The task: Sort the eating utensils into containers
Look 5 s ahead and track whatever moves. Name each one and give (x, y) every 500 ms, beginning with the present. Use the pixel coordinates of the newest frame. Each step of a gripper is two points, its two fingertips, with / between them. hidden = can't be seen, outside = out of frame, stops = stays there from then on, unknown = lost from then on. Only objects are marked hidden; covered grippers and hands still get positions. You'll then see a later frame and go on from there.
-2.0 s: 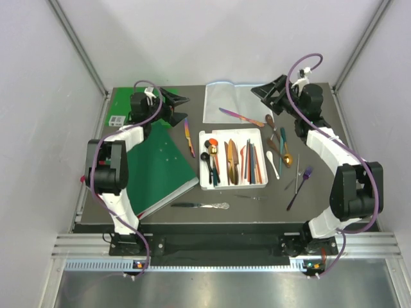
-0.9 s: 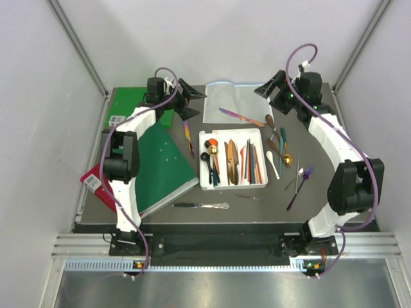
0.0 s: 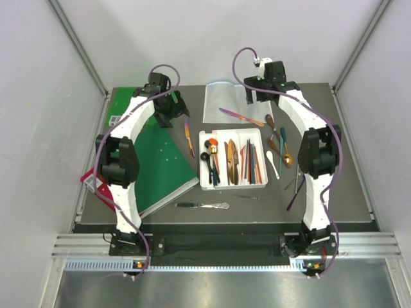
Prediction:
robot's left gripper: (173, 126)/(189, 116) (170, 132)/(186, 123) (170, 137)/(187, 128) (171, 137)/(187, 128) (171, 137)/(186, 128) (171, 136)/(186, 127) (171, 137)/(186, 128) (171, 138)/(186, 129) stops
robot's right gripper: (248, 99)/(267, 94) (234, 105)/(250, 98) (228, 112)/(243, 104) (232, 119)/(246, 115) (239, 117)/(240, 117) (236, 121)/(245, 117) (238, 121)/(244, 119) (241, 121)/(243, 121) (240, 122)/(242, 121) (237, 124)/(240, 123) (236, 127)/(244, 125)

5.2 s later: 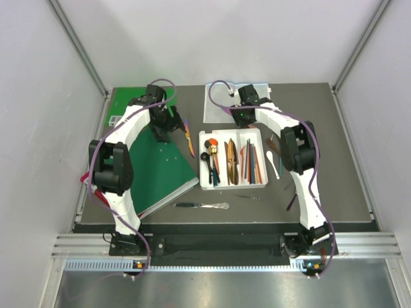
robot's right gripper: (237, 127)/(244, 124) (237, 118)/(245, 114) (237, 120)/(245, 117) (239, 121)/(244, 119) (241, 120)/(241, 119) (237, 121)/(245, 118) (241, 121)/(244, 120) (242, 123)/(243, 122) (235, 125)/(242, 123) (239, 126)/(245, 124) (250, 126)/(257, 124)

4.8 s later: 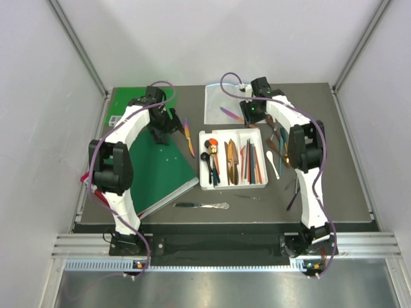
iridescent pink-orange knife: (241, 119) (240, 119) (239, 119) (235, 120) (231, 120) (229, 121) stops
robot's left gripper: (169, 144)/(184, 135) (169, 145)/(184, 135) (169, 145)/(184, 136) (168, 148)/(183, 138) (168, 150)/(183, 141) stops
robot's right gripper: (246, 125)/(253, 122) (249, 127)/(255, 125) (245, 128)/(251, 126) (237, 127)/(242, 125) (235, 126)/(241, 124) (229, 127)/(235, 124) (229, 125)/(233, 123) (233, 124)/(233, 124) (232, 128)/(237, 125) (235, 127)/(236, 126) (232, 128)/(239, 124)

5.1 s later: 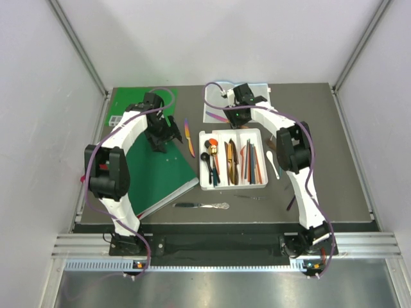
robot's left gripper: (167, 152)/(182, 143) (166, 152)/(182, 143) (166, 154)/(181, 145) (166, 143)/(181, 134) (176, 128)/(189, 122) (181, 138)/(193, 133) (183, 145)/(196, 141) (182, 147)/(192, 144) (183, 146)/(192, 144) (184, 145)/(193, 143) (185, 141)/(193, 139)
robot's right gripper: (232, 128)/(239, 124) (232, 129)/(236, 126) (232, 129)/(238, 125) (234, 122)/(242, 119) (255, 110)/(266, 111) (263, 115)/(274, 117) (269, 123)/(280, 126) stops

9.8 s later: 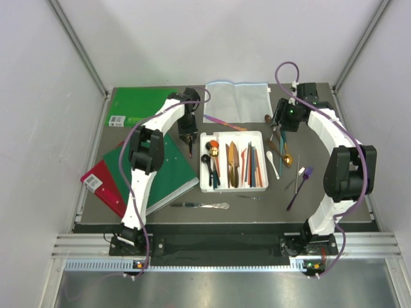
iridescent gold-purple knife: (191, 138) (191, 139) (190, 139) (189, 136) (194, 133) (215, 136) (228, 151) (230, 160) (228, 165) (227, 164) (226, 162)
robot's left gripper: (188, 144)/(193, 143) (191, 143)/(191, 143) (192, 145)/(192, 145) (190, 140)/(190, 140) (192, 138)/(192, 138) (219, 137)/(219, 137) (226, 156)/(226, 156) (231, 165)/(231, 165) (231, 169)/(231, 169) (225, 162)/(233, 161) (200, 120)/(207, 117)
robot's right gripper: (270, 125)/(280, 128) (270, 125)/(280, 129) (270, 125)/(280, 129) (270, 126)/(280, 130) (270, 128)/(280, 131) (271, 130)/(281, 133) (271, 131)/(281, 135) (271, 141)/(281, 145) (272, 141)/(282, 144) (272, 141)/(282, 144) (265, 106)/(276, 107)

